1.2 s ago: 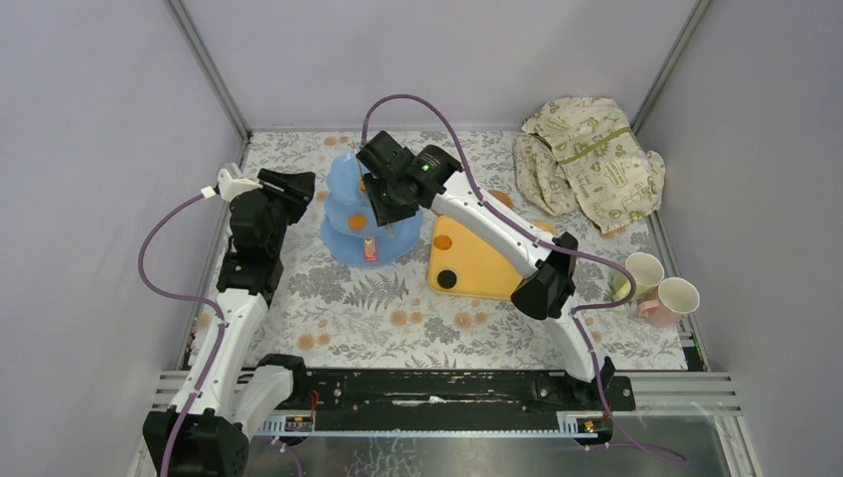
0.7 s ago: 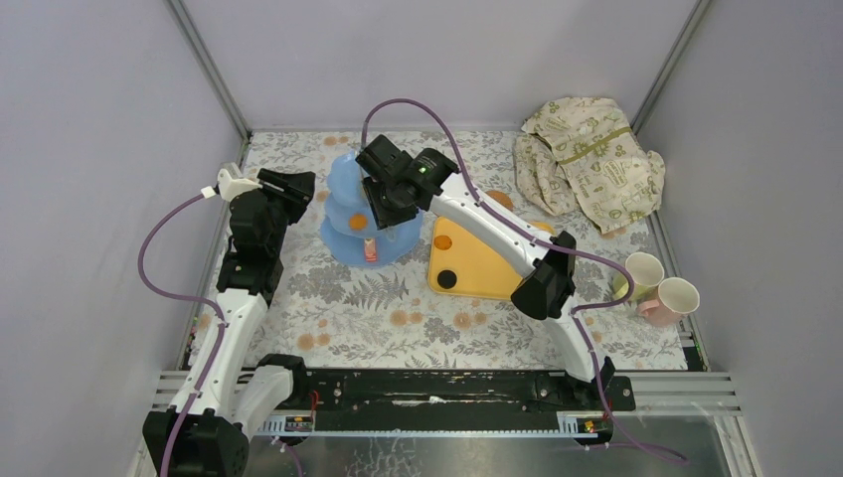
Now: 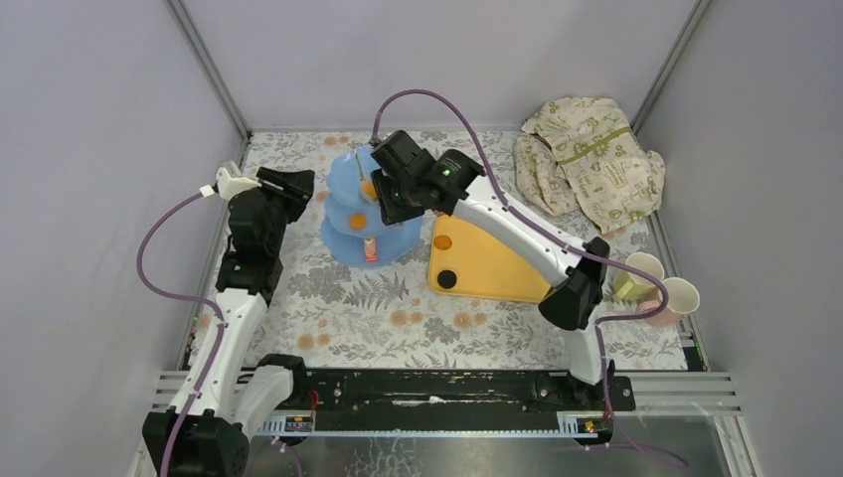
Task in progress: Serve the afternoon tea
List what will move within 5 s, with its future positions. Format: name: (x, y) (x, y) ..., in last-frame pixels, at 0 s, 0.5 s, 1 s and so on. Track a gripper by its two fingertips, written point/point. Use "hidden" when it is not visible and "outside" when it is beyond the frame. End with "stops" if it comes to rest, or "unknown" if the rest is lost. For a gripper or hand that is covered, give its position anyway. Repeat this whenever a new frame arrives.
left gripper: (315, 171)/(312, 194) (316, 172)/(313, 195) (317, 173)/(314, 197) (319, 174)/(315, 198) (320, 175)/(316, 200) (321, 176)/(316, 201) (322, 177)/(317, 203) stops
right gripper: (387, 223)/(404, 219) (392, 233)/(408, 228) (396, 242)/(412, 238) (401, 252)/(415, 247) (405, 262)/(419, 257) (410, 272)/(423, 266) (414, 282)/(426, 276) (419, 292)/(430, 285) (423, 302)/(434, 294) (428, 312)/(437, 304) (429, 314)/(439, 306)

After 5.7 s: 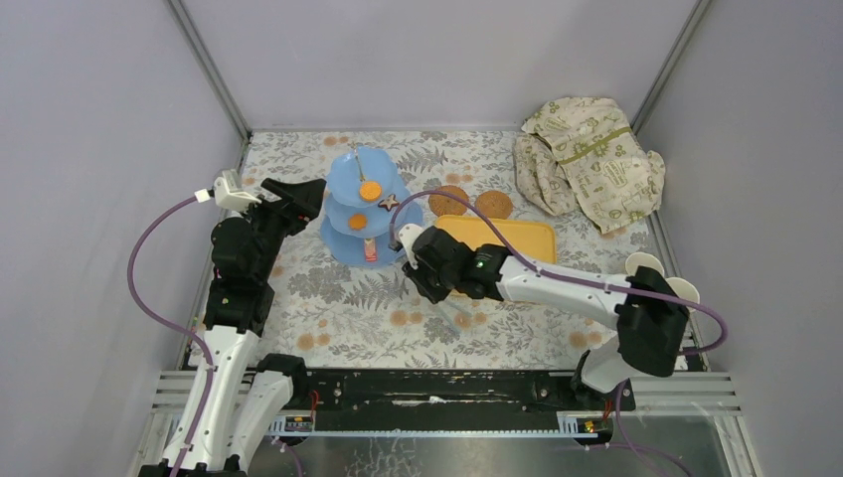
light blue tongs: (440, 303) (443, 289) (453, 268) (461, 253) (463, 245) (460, 246) (456, 250) (456, 250) hidden hidden (448, 359)
left gripper: (325, 181)/(319, 211) (332, 183)/(324, 213) (361, 205)/(346, 236) (391, 231)/(372, 261) (423, 263)/(403, 290) (446, 277)/(426, 302) (457, 276)/(437, 302) (460, 274)/(441, 300) (452, 273)/(434, 299) (441, 272)/(423, 300) (419, 261)/(406, 291)
right gripper: (432, 302)/(443, 294) (439, 285)/(450, 282) (452, 265)/(463, 267) (463, 246)/(471, 254) (467, 229)/(473, 248) (463, 229)/(470, 252) (456, 237)/(465, 260) (455, 241)/(465, 262) (460, 242)/(475, 269) (467, 247)/(487, 277) (475, 281)/(490, 303)

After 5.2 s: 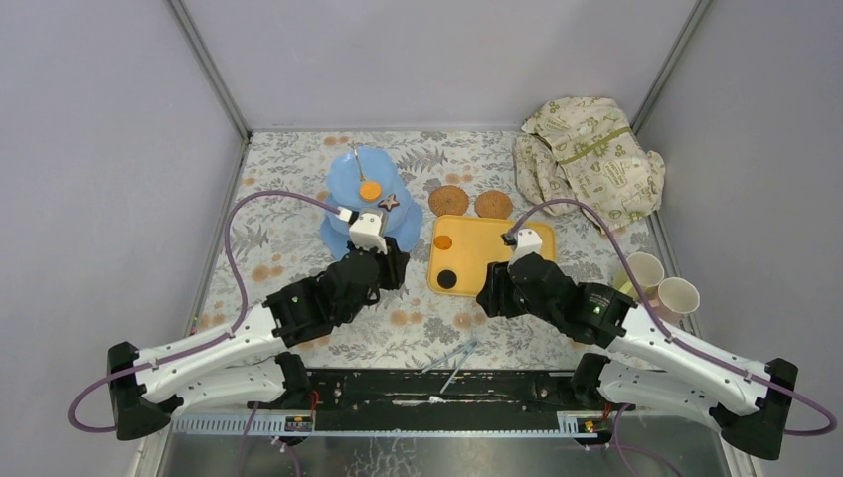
light blue tongs: (452, 362) (452, 362) (452, 362) (452, 362) (452, 362) (451, 362) (444, 359) (434, 347) (428, 329) stops
left gripper: (408, 254)/(399, 286) (401, 249)/(393, 280) (392, 244)/(385, 275) (384, 233)/(380, 267) (379, 229)/(374, 264) (374, 227)/(370, 262) (369, 225)/(367, 260) (354, 217)/(356, 254) (336, 211)/(341, 250) stops
right gripper: (478, 298)/(491, 316) (466, 324)/(478, 349) (448, 342)/(467, 364) (436, 350)/(465, 368) (427, 353)/(463, 368) (421, 355)/(457, 366) (424, 350)/(455, 359) (420, 335)/(446, 344) (410, 315)/(425, 323) (406, 306)/(420, 314) (410, 301)/(425, 315)

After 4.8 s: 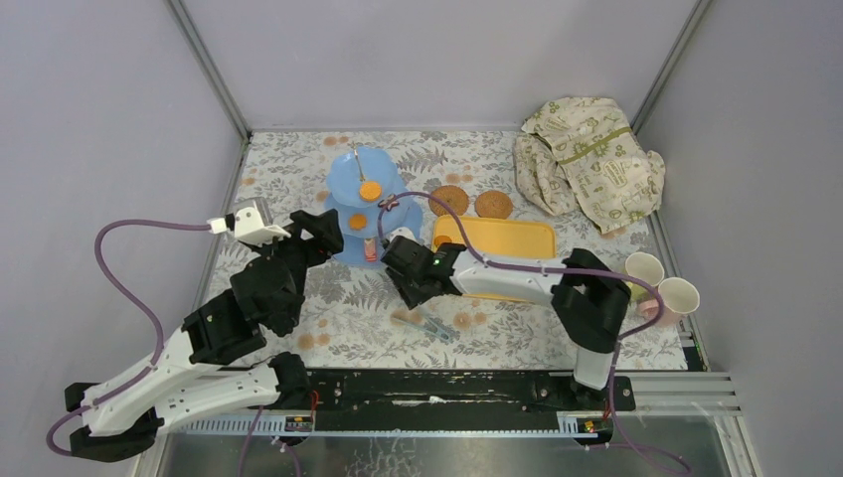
right gripper: (403, 300)/(416, 308) (415, 304)/(434, 324) (412, 312)/(431, 332) (410, 315)/(435, 345) (407, 320)/(433, 351) (412, 320)/(433, 346) (419, 324)/(438, 345) (424, 324)/(442, 342) (429, 323)/(445, 338) (433, 322)/(449, 334) (437, 322)/(453, 331)

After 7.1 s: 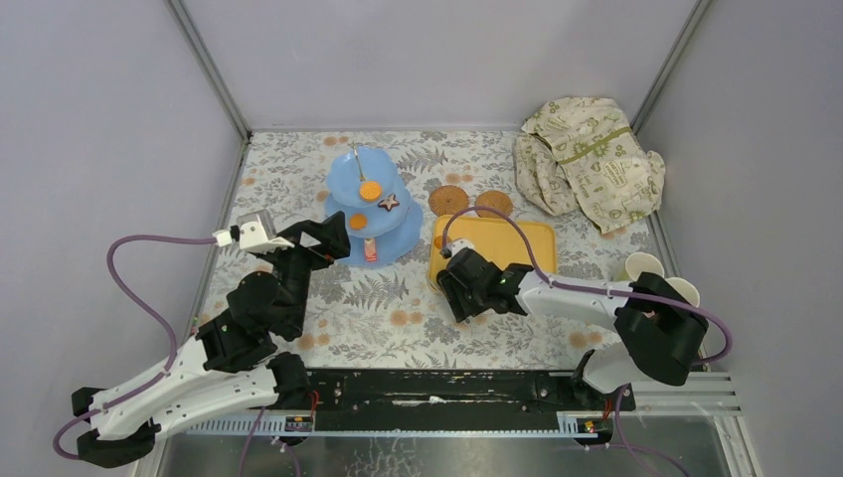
right gripper: (456, 319)/(468, 315) (461, 320)/(473, 318) (465, 321)/(477, 318) (461, 310)/(474, 305) (462, 306)/(477, 301) (465, 308)/(479, 302) (466, 310)/(481, 304) (465, 308)/(480, 301) stops

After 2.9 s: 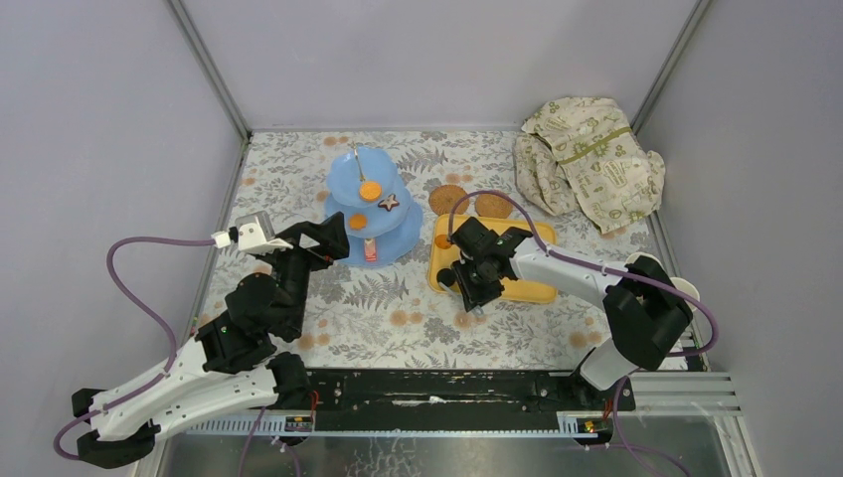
light blue tongs: (462, 293) (462, 292) (462, 290) (460, 289) (460, 287) (460, 286) (460, 285) (459, 275) (448, 243) (431, 201) (412, 174)
round black cookie: (445, 278) (445, 277) (445, 276) (445, 273) (446, 271) (447, 269) (448, 266) (446, 253) (434, 218) (417, 172) (396, 149)
right gripper: (466, 311)/(481, 304) (465, 308)/(480, 302) (464, 306)/(479, 300) (463, 305)/(477, 298) (461, 303)/(476, 296) (463, 301)/(476, 294) (463, 298)/(477, 292) (462, 288)/(475, 281) (449, 257)/(462, 251) (430, 216)/(445, 212) (409, 192)/(423, 189)

